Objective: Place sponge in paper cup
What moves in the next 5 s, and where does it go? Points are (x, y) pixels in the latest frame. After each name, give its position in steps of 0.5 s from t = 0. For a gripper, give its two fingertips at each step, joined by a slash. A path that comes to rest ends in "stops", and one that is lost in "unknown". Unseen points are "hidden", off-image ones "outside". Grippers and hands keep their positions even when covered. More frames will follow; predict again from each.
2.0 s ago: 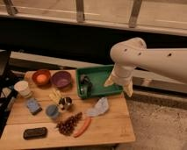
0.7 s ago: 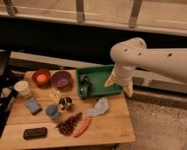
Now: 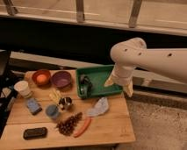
robot's right gripper: (109, 86)/(131, 95) (108, 85)/(131, 93) (85, 86)/(108, 89) (68, 88)/(93, 88) (68, 87)/(92, 86) (54, 81)/(77, 76) (31, 79)/(54, 71) (18, 85)/(42, 75) (17, 87)/(40, 76) (19, 98)/(42, 89) (17, 104)/(40, 94)

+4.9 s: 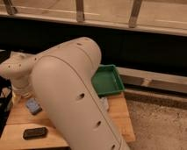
blue sponge: (34, 106) (34, 106) (34, 106) (34, 106) (34, 106) (34, 106) (34, 106) (34, 106) (33, 107) (30, 109) (26, 112)
robot's right gripper: (18, 103)/(41, 93) (16, 104)/(38, 95) (13, 104)/(35, 95) (11, 104)/(34, 96) (14, 105)/(36, 97) (19, 104)/(40, 97) (18, 106)/(39, 100) (18, 108)/(38, 102) (20, 109)/(36, 104) (27, 108)/(31, 106) (29, 107)/(30, 107)

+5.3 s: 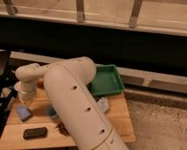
blue sponge: (25, 113) (25, 113) (24, 113) (24, 112) (24, 112) (19, 117) (16, 120) (15, 116) (19, 105) (25, 92) (26, 82)
robot's right gripper: (27, 107)/(29, 106) (15, 109)/(31, 103) (10, 112)/(32, 103) (10, 113)/(31, 104) (9, 114)/(31, 105) (13, 116)/(25, 111) (20, 114)/(21, 113) (20, 110)/(21, 110) (22, 102)/(23, 101) (30, 88)/(31, 87) (32, 75)/(34, 75)

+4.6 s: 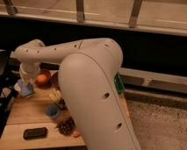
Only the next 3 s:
blue sponge: (26, 88) (26, 80) (28, 78) (30, 76) (27, 77) (23, 78) (20, 79)
robot's right gripper: (31, 83)/(32, 83) (32, 76)/(33, 75) (33, 75)/(35, 75) (36, 72)/(38, 72) (32, 72)/(33, 72) (27, 73)/(28, 73) (25, 75)/(27, 75)

